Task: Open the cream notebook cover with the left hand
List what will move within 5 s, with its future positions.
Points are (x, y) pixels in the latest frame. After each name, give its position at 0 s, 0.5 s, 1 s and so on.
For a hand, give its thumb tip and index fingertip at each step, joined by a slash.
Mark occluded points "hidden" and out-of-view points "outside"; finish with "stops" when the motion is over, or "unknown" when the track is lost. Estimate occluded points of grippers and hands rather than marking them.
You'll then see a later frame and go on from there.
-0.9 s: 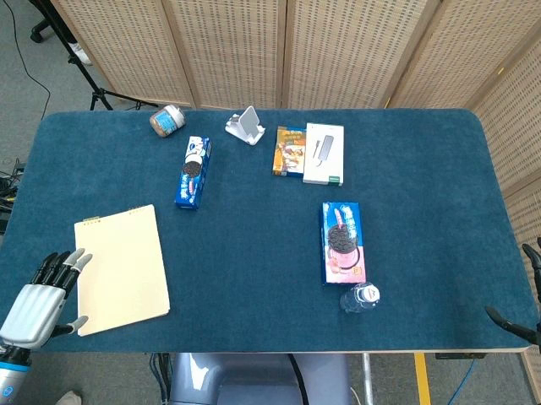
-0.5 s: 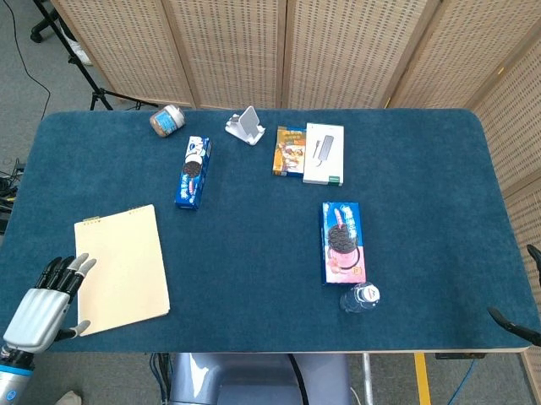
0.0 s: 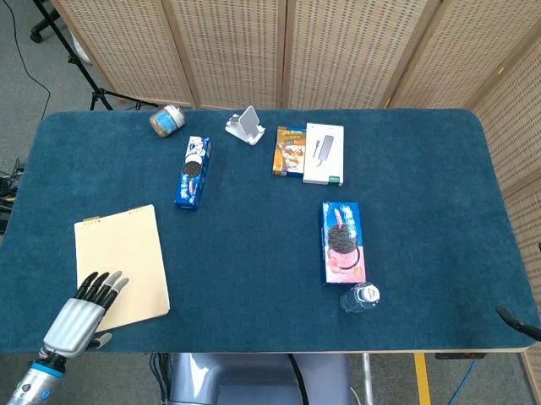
cream spiral notebook: (120, 269) (120, 269) (120, 269) (119, 266) (119, 264) (122, 269) (129, 288) (135, 305) (141, 316) (141, 312) (138, 293)
left robot hand: (111, 336)/(128, 279) (118, 332)/(134, 288) (124, 329)/(139, 294) (124, 323)/(135, 298) (124, 317)/(132, 302) (126, 320)/(135, 309) (131, 340)/(142, 329) (134, 359)/(145, 348) (132, 348)/(143, 339) (127, 285)/(137, 277) (123, 207)/(130, 198)

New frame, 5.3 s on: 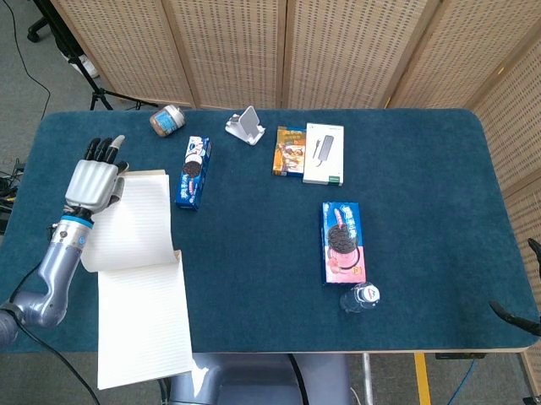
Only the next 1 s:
cream spiral notebook: (138, 282) (138, 269) (139, 276)
left robot hand: (122, 179)/(128, 170) (103, 157)/(106, 144) (113, 179)/(102, 117)

